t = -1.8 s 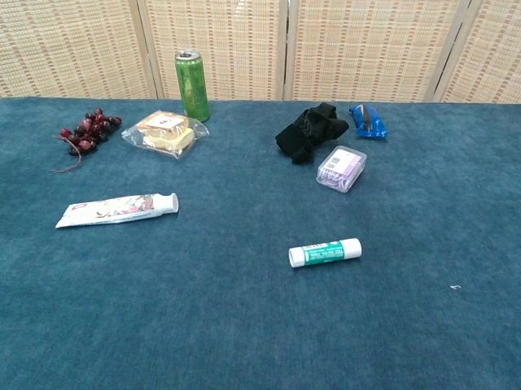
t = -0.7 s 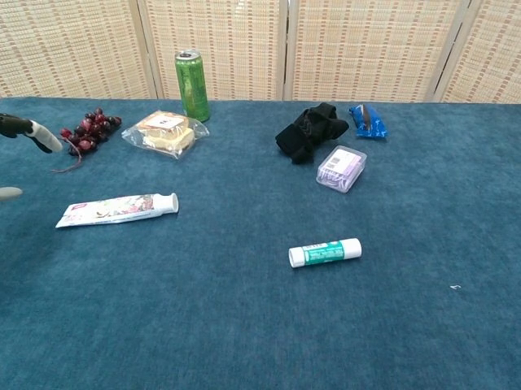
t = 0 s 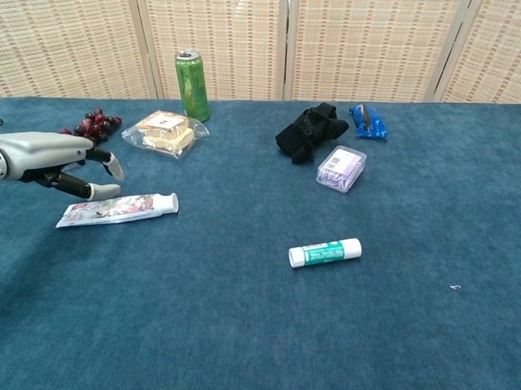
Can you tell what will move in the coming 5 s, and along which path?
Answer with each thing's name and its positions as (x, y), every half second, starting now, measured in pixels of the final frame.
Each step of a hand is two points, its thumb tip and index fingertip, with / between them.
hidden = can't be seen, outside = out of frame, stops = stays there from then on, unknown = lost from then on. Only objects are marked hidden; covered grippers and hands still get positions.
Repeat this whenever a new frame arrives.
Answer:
white floral toothpaste tube: (119, 210) (119, 210) (121, 214) (121, 216) (121, 216) (120, 217) (118, 209) (111, 195) (109, 158) (120, 144) (129, 142)
left robot hand: (119, 188)/(121, 179) (140, 204)/(139, 191) (146, 217)/(145, 203) (130, 227)/(152, 200) (127, 231)/(150, 206) (128, 230)/(144, 211) (127, 220)/(140, 201) (121, 201)/(129, 182) (122, 167)/(133, 145) (134, 152)/(145, 131) (145, 147)/(154, 125)
right robot hand: outside outside outside outside outside outside outside outside outside (450, 122)/(390, 77) (381, 133)/(323, 85)

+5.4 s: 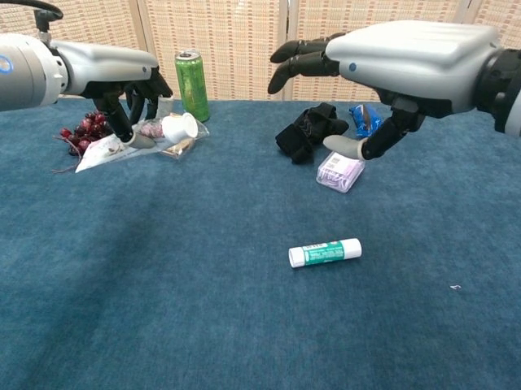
white floral toothpaste tube: (136, 141) (149, 146) (160, 149) (166, 150) (168, 150) (160, 146) (148, 144) (144, 143) (141, 141) (138, 142) (135, 140)
left robot hand: (154, 144)/(161, 121) (168, 147)/(176, 123) (178, 149)/(185, 124) (185, 151)/(191, 125) (187, 151)/(193, 125) (185, 148)/(191, 124) (185, 145)/(190, 121) stops
right robot hand: (325, 141)/(270, 92) (292, 147)/(243, 97) (273, 155)/(224, 106) (261, 164)/(212, 114) (257, 170)/(209, 121) (260, 175)/(212, 128) (267, 176)/(220, 130) (273, 174)/(227, 131) (275, 175)/(230, 132) (280, 176)/(238, 135) (282, 177)/(242, 137)

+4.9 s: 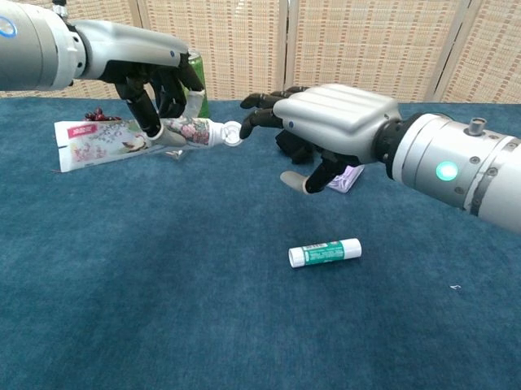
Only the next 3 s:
white floral toothpaste tube: (135, 140) (135, 143) (110, 154) (125, 193) (146, 209) stops
left robot hand: (185, 142)/(190, 119) (188, 145)/(192, 121) (155, 155)/(160, 134) (135, 189)/(149, 165) (98, 174)/(136, 134) (2, 141)/(33, 93) outside
right robot hand: (282, 176)/(243, 137) (282, 178)/(242, 137) (340, 141)/(295, 94) (437, 97)/(387, 46) (506, 84)/(453, 30) outside outside

